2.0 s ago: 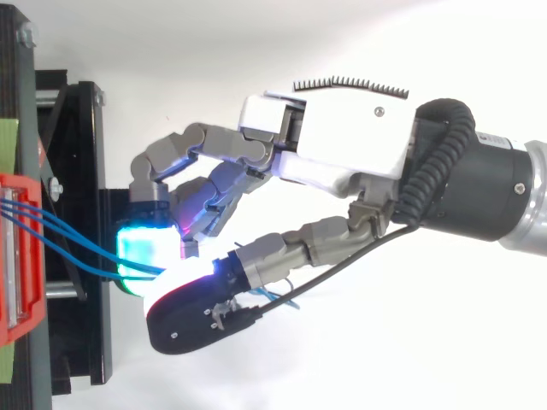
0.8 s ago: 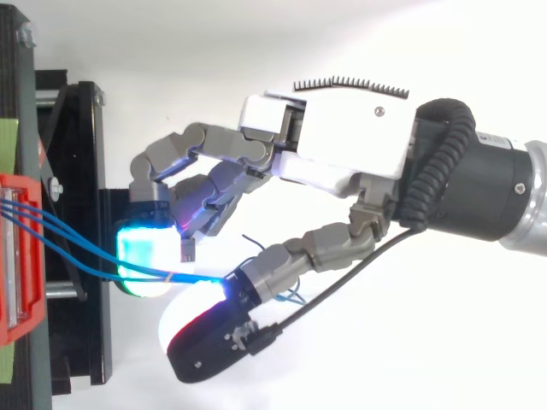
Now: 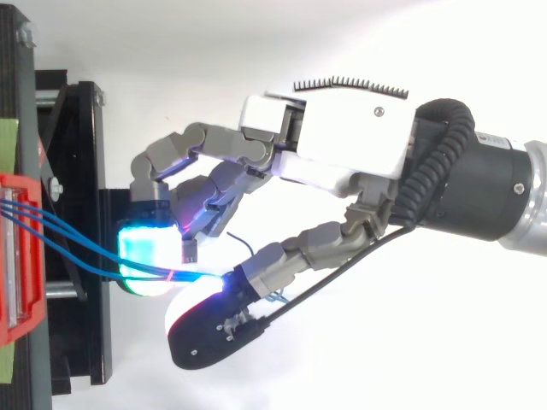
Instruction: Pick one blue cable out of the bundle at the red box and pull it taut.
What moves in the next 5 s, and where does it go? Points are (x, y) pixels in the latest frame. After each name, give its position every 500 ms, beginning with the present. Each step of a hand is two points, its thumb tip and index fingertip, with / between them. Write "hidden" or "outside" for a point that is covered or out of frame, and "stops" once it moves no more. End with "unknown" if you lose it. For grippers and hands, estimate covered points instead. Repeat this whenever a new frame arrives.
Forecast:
robot hand: (172, 354)/(145, 292) (171, 360)/(148, 291) (157, 341)/(150, 290) (154, 334)/(152, 290) (155, 335)/(152, 290) (155, 335)/(152, 290) (156, 335)/(152, 290) (163, 341)/(151, 291) (170, 347)/(150, 292) (177, 365)/(150, 293) (156, 337)/(150, 293)

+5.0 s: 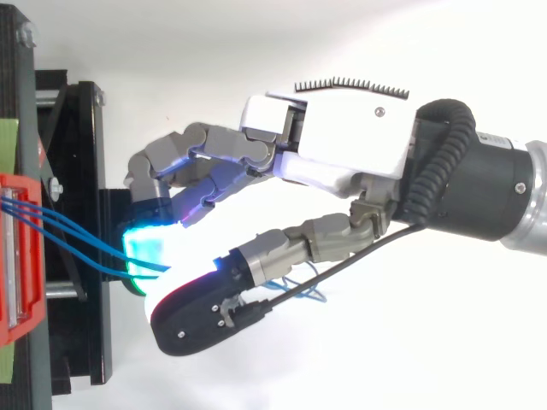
robot hand: (156, 337)/(150, 293) (156, 338)/(150, 291) (172, 354)/(150, 292) (172, 355)/(149, 293) (163, 345)/(147, 293) (153, 336)/(146, 293) (156, 342)/(146, 294) (183, 366)/(146, 296) (163, 352)/(144, 296) (155, 339)/(144, 295) (155, 341)/(144, 295)

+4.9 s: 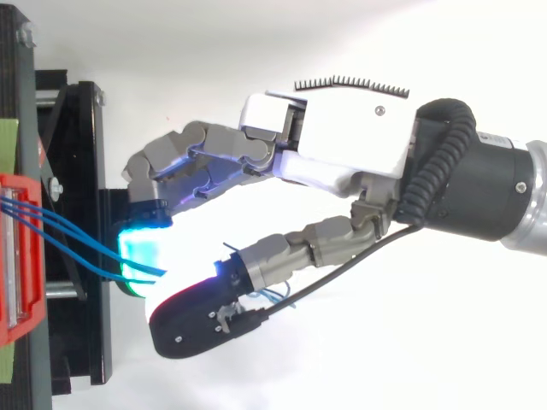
robot hand: (155, 341)/(144, 295) (155, 342)/(144, 295) (158, 347)/(144, 295) (166, 357)/(144, 296) (164, 356)/(142, 297) (162, 355)/(139, 299) (159, 351)/(140, 298) (156, 347)/(140, 297) (155, 347)/(140, 296) (157, 351)/(140, 296) (166, 355)/(144, 298)

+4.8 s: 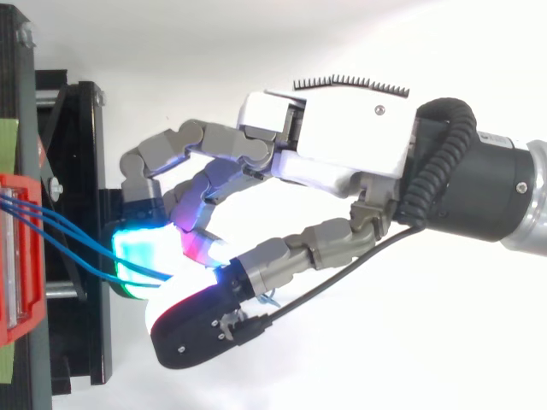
robot hand: (157, 352)/(140, 296) (179, 359)/(150, 300) (170, 363)/(147, 300) (165, 359)/(149, 300) (168, 364)/(148, 300) (172, 370)/(146, 301) (165, 362)/(148, 300) (156, 350)/(150, 299) (156, 354)/(150, 299) (169, 367)/(150, 299) (179, 379)/(146, 301)

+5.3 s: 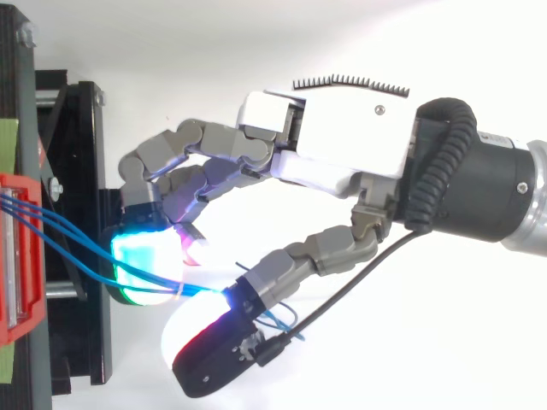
robot hand: (181, 384)/(143, 302) (157, 349)/(147, 302) (156, 352)/(148, 301) (156, 357)/(145, 302) (156, 362)/(143, 303) (171, 376)/(139, 304) (174, 378)/(136, 304) (162, 369)/(136, 303) (159, 365)/(138, 303) (155, 362)/(139, 302) (155, 361)/(140, 302)

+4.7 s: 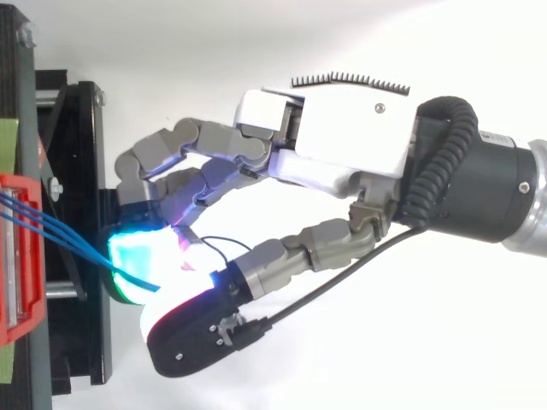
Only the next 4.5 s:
blue cable bundle: (144, 282) (143, 283) (142, 287) (141, 288) (139, 288) (137, 288) (137, 288) (136, 288) (125, 278) (103, 257)
robot hand: (154, 360)/(140, 302) (156, 363)/(140, 302) (168, 375)/(140, 303) (172, 376)/(141, 302) (166, 366)/(144, 299) (164, 363)/(145, 298) (167, 367)/(144, 300) (177, 379)/(138, 303) (168, 372)/(130, 297) (180, 337)/(151, 276)

